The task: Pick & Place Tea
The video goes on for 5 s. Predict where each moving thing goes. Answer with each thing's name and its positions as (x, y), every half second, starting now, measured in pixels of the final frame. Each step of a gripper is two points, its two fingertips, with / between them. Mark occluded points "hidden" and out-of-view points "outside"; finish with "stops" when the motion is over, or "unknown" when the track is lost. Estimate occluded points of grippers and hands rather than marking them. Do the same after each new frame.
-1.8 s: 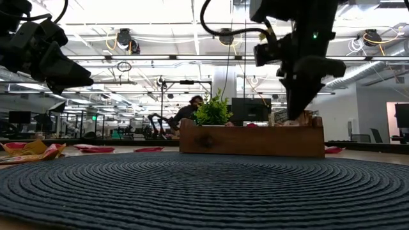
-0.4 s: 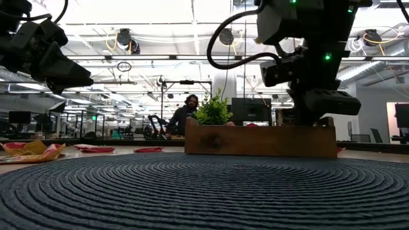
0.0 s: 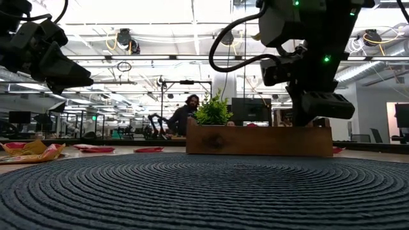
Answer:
robot's right gripper: (298, 129)/(298, 129) (303, 89)/(303, 89) outside outside outside outside outside outside outside outside outside

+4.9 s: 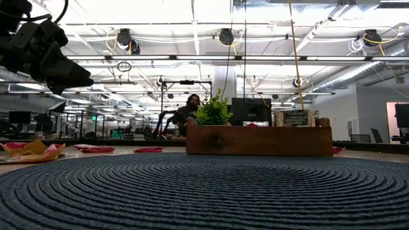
round blue woven placemat: (235, 169) (236, 169) (232, 169) (208, 168) (198, 168) (209, 169) (220, 169) (243, 169) (277, 167) stops
robot's right gripper: outside outside outside outside (363, 90)/(325, 106) (389, 188)/(379, 187) outside outside outside outside outside

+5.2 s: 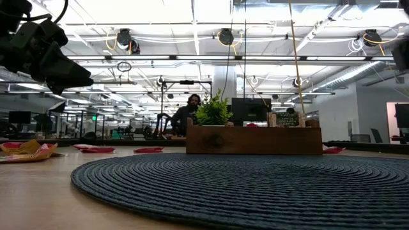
robot's right gripper: outside outside outside outside outside outside outside (336, 105)/(335, 104) (286, 116)/(285, 114) (296, 130)/(293, 125) (295, 126)/(287, 113)

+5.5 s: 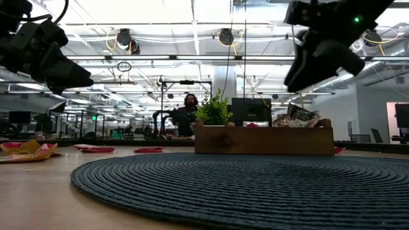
round blue woven placemat: (286, 167) (286, 167) (281, 167) (279, 167) (279, 167) (279, 167) (279, 167) (276, 167) stops
vanilla cinnamon tea packet: (297, 119) (297, 119) (295, 119) (293, 118) (292, 118) (292, 118) (292, 118) (292, 121) (300, 120) (309, 118) (319, 116)
robot's right gripper: (287, 92)/(285, 86) (306, 103)/(304, 100) (300, 114)/(298, 113) (294, 110)/(293, 109) (295, 109)/(295, 109) (293, 89)/(290, 88) (294, 106)/(290, 103) (294, 110)/(291, 109) (289, 104)/(289, 104) (289, 70)/(289, 70) (310, 109)/(310, 109)

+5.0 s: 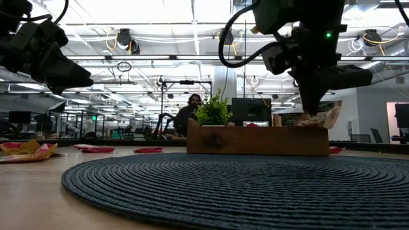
vanilla cinnamon tea packet: (319, 116) (292, 98) (300, 111) (296, 113) (294, 118) (293, 121) (293, 122) (293, 124) stops
robot's right gripper: (310, 109)/(310, 109) (284, 85)/(284, 85) (292, 99)/(292, 99) (288, 103)/(288, 103) (285, 113)/(285, 113) (279, 110)/(276, 105) (284, 104)/(282, 100) (299, 131)/(299, 131) (300, 140)/(300, 140) (300, 142)/(300, 142) (292, 123)/(292, 123)

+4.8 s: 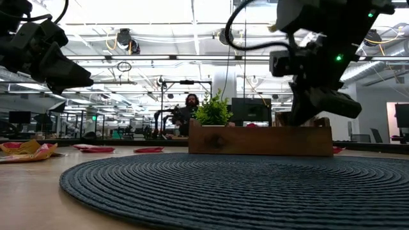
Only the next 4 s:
robot's right gripper: (292, 126)/(292, 126) (299, 89)/(299, 89) outside outside outside outside outside outside outside

